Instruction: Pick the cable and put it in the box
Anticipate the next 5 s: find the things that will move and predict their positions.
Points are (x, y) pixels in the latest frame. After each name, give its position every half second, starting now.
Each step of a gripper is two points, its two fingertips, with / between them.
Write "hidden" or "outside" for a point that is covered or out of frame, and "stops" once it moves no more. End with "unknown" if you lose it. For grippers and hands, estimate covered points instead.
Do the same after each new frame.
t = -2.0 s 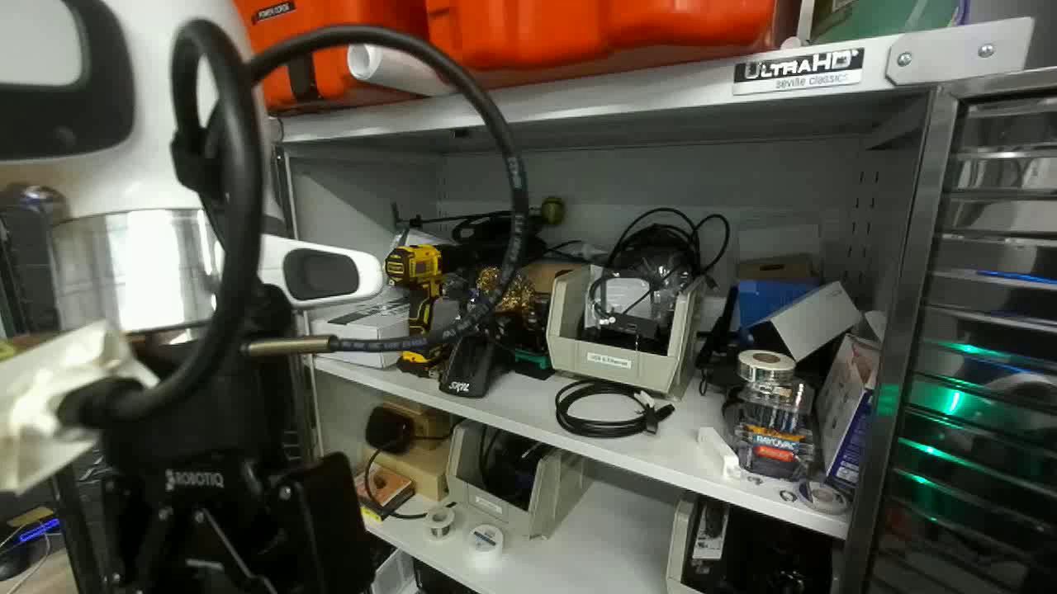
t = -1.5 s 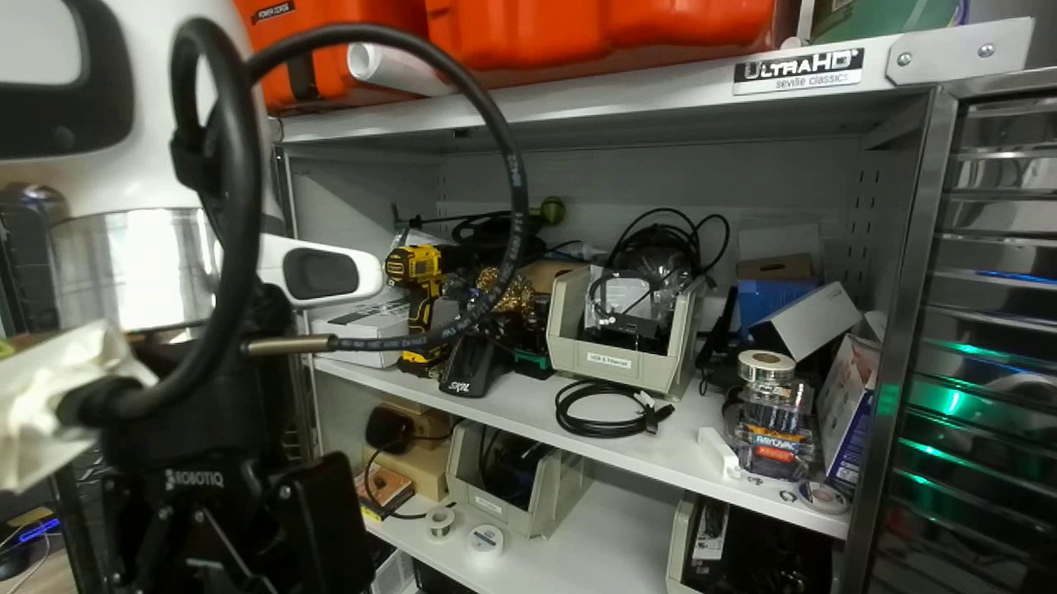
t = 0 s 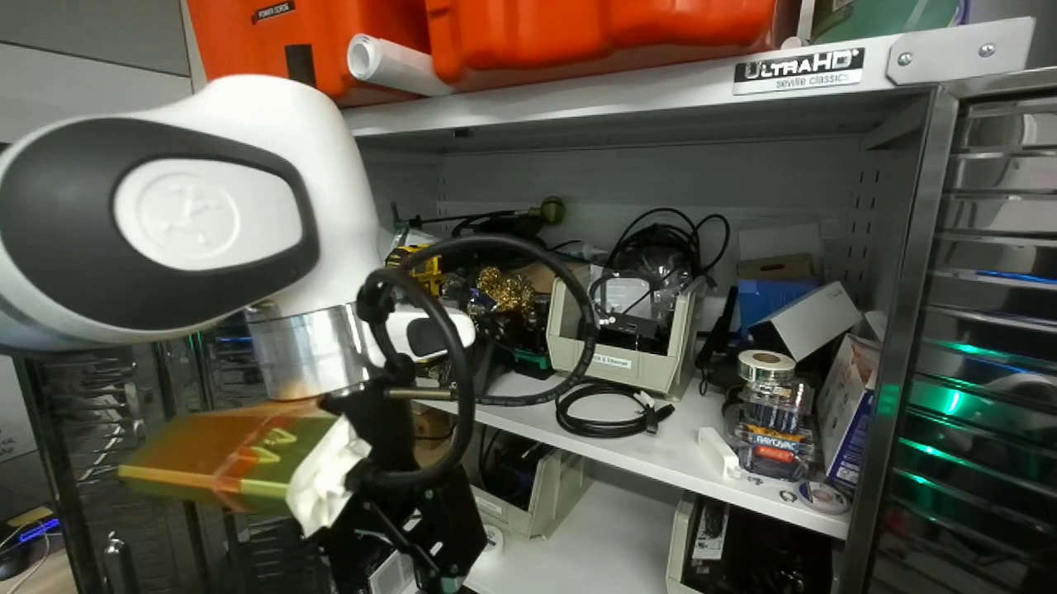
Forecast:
gripper: outside/(356, 592) (546, 566)/(469, 534) (589, 546)/(526, 509) (609, 493)/(563, 452) (605, 459)/(566, 416) (613, 456)/(575, 413) (619, 463)/(583, 421) (627, 463)/(590, 425) (631, 465)/(593, 431) (622, 456)/(602, 439) (620, 458)/(614, 453)

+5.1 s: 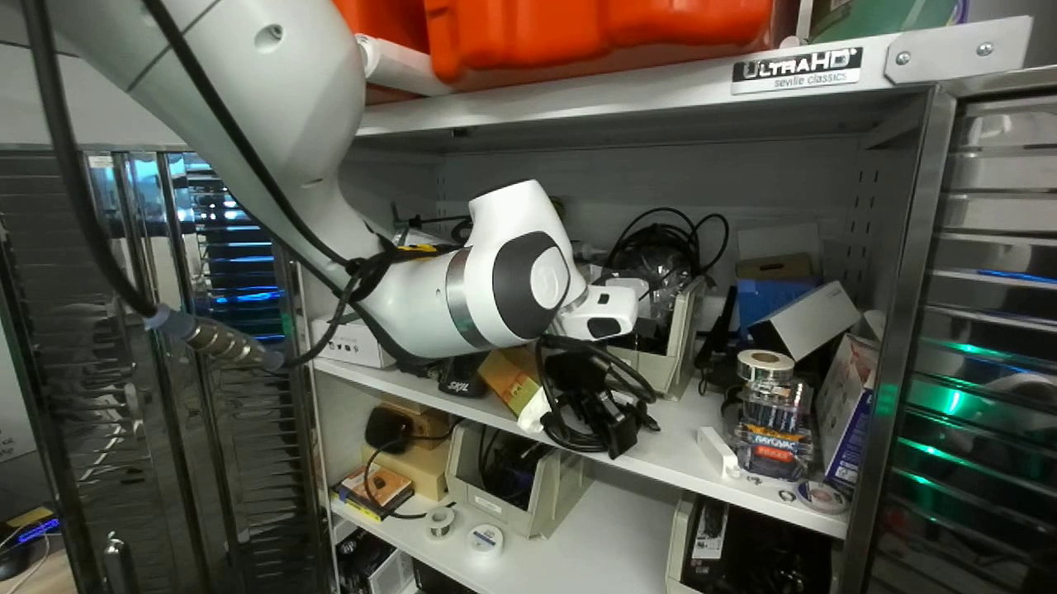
coiled black cable: (600, 417) (579, 410) (561, 393) (569, 362) (596, 322) (625, 295) (637, 287) (634, 288) (631, 298) (629, 306) (629, 307)
gripper: (620, 458)/(614, 453) (593, 472)/(587, 468) (595, 432)/(588, 429) (609, 389)/(602, 386) (630, 346)/(624, 342) (651, 334)/(645, 330) (651, 325)/(647, 321) (643, 317)/(639, 312) (645, 312)/(636, 301) (646, 286)/(621, 262) (630, 313)/(599, 290)

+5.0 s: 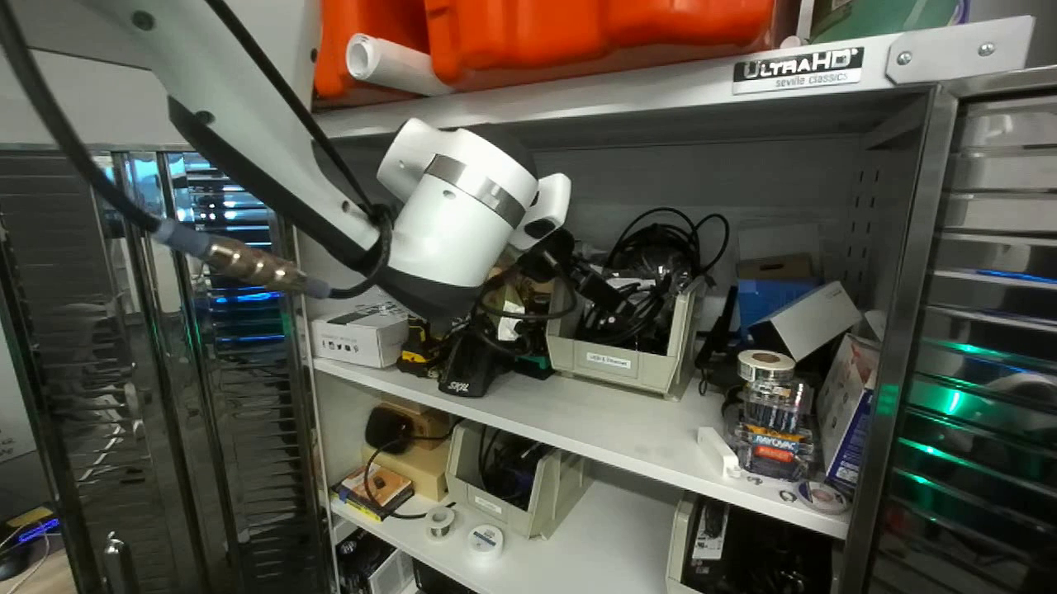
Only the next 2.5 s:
gripper: (630, 313)/(599, 290) (561, 375)/(523, 356) (444, 448)/(404, 426) (409, 317)/(355, 311) (361, 243)/(289, 242) (358, 237)/(278, 236)

